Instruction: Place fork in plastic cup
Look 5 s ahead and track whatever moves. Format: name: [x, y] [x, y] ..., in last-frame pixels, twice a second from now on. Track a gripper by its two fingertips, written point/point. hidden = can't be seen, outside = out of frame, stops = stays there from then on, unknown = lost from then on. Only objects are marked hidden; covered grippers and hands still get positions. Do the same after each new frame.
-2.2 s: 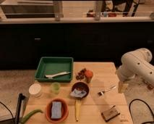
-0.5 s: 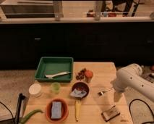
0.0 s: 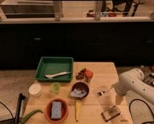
robot's right gripper: [117, 102]/[112, 85] [118, 104]/[112, 87] [124, 102]/[117, 85] [125, 97]/[115, 82] [119, 97]/[107, 83] [114, 96]/[104, 83] [112, 97]/[103, 84] [111, 98]/[102, 85] [110, 97]/[102, 86] [107, 93]/[105, 89] [107, 91]/[106, 90]

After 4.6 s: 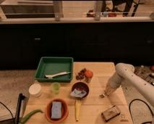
metal fork: [108, 92] [108, 91] [107, 91] [106, 90] [105, 90] [105, 90] [104, 89] [101, 89] [98, 89] [95, 89] [91, 89]
robot's right gripper: [107, 92]/[106, 90] [107, 91]/[106, 90] [107, 91]/[107, 90] [108, 91]/[107, 91] [108, 92]/[107, 91] [107, 91]/[106, 90] [104, 89]/[104, 89] [100, 88]/[100, 87] [95, 87]/[94, 86] [90, 87]/[89, 86] [86, 87]/[85, 86]

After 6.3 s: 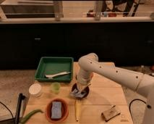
metal fork: [83, 89] [83, 90] [82, 90] [79, 89] [75, 88] [70, 87] [63, 86] [57, 85] [56, 85] [55, 85] [54, 85]
robot's right gripper: [79, 89]/[79, 88] [79, 90]/[78, 89] [79, 92]/[76, 89] [77, 90]/[76, 89] [72, 89]/[71, 88] [67, 87]/[67, 87] [62, 86]/[61, 86] [56, 85]/[55, 85] [53, 85]/[52, 85] stops

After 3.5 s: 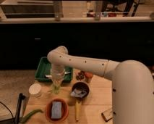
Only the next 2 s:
metal fork: [57, 85] [56, 85] [55, 85] stops
robot's right gripper: [56, 85]/[55, 85] [53, 85]/[52, 85] stops

